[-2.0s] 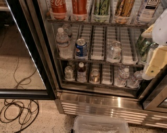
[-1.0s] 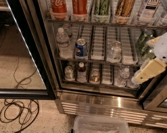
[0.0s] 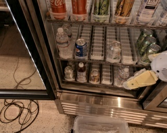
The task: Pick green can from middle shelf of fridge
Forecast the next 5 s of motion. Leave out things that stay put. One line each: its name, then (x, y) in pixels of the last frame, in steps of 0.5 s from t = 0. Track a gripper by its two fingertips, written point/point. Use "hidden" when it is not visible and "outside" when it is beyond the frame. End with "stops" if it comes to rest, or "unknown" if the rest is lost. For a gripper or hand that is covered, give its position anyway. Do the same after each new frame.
robot gripper: (124, 85)/(149, 57) (120, 83)/(148, 65) (119, 79)/(147, 65) (118, 73)/(147, 64) (117, 68)/(146, 62) (119, 67)/(145, 61) (120, 67)/(145, 61) (124, 66)/(148, 62) (127, 66)/(152, 63) stops

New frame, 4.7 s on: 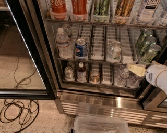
robot gripper: (127, 66)/(152, 62) (128, 65)/(153, 62) (129, 64)/(153, 61) (130, 63)/(154, 61) (130, 63)/(154, 60) (131, 62)/(155, 60) (131, 62)/(156, 60) (132, 60)/(157, 59) (132, 57)/(158, 57) (132, 55)/(159, 55) (132, 54)/(159, 54)

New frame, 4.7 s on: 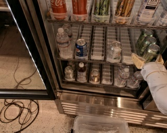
robot gripper: (132, 55)/(159, 55) (132, 54)/(159, 53) (133, 52)/(160, 52) (135, 51)/(161, 51) (135, 51)/(160, 50) (140, 51)/(159, 51) (141, 51)/(159, 52) (142, 50)/(161, 51) (143, 49)/(162, 51) (143, 49)/(162, 51) (142, 48)/(162, 50)

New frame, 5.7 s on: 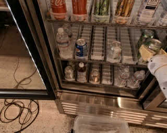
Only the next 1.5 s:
green can: (151, 50) (152, 52) (152, 59) (152, 66)
green can: (148, 48) (149, 51) (150, 53) (150, 53)
green can: (145, 39) (147, 42) (147, 44) (147, 45)
robot gripper: (142, 46)/(161, 50) (143, 48)/(164, 52) (144, 55)/(164, 59) (144, 62)/(164, 65)

